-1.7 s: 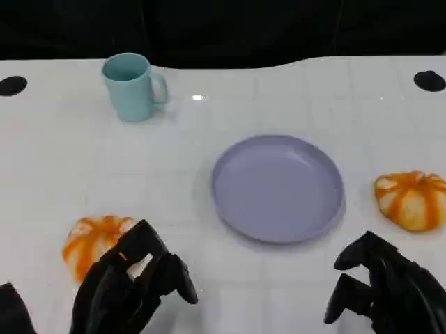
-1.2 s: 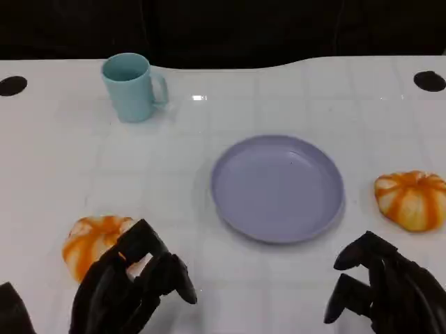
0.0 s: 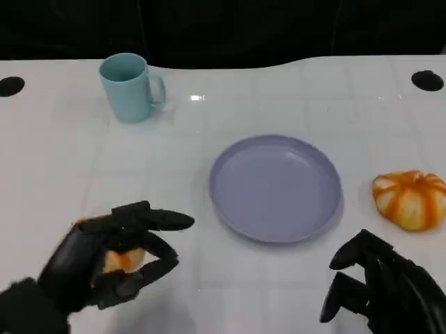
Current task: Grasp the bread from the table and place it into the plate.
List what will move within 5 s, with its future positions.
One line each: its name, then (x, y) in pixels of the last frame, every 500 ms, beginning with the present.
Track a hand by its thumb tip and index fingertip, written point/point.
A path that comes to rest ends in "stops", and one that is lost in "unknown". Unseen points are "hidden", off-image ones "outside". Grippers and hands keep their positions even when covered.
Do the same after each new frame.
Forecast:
orange striped bread roll: (105, 249) (105, 249) (105, 249) (105, 249) (105, 249) (109, 243) (113, 236) (128, 212) (157, 176) (191, 154) (223, 149)
hand on the left: (175, 261)/(193, 221) (148, 277)/(169, 212) (122, 294)/(146, 202) (120, 285)/(142, 213) (116, 275)/(132, 223) (121, 264)/(132, 221) (127, 255)/(134, 218) (142, 235)/(148, 200) (169, 201)/(174, 165) (202, 181)/(206, 143) (233, 177)/(239, 138)

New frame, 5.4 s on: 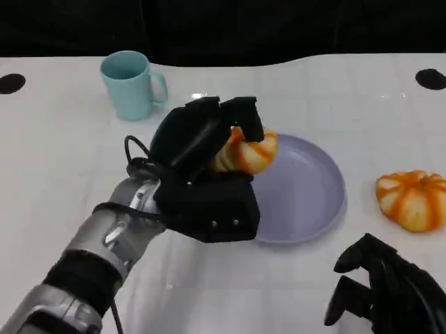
orange striped bread roll: (242, 150) (263, 156) (275, 167) (277, 179) stops
hand on the left: (251, 177)/(258, 140) (268, 182)/(279, 146) (274, 194)/(299, 155) (277, 196)/(300, 122) (276, 196)/(297, 117) (270, 206)/(284, 124) (252, 209)/(263, 127) (233, 214)/(251, 163) (202, 226)/(214, 208) (186, 237)/(187, 234) (173, 251)/(171, 252)

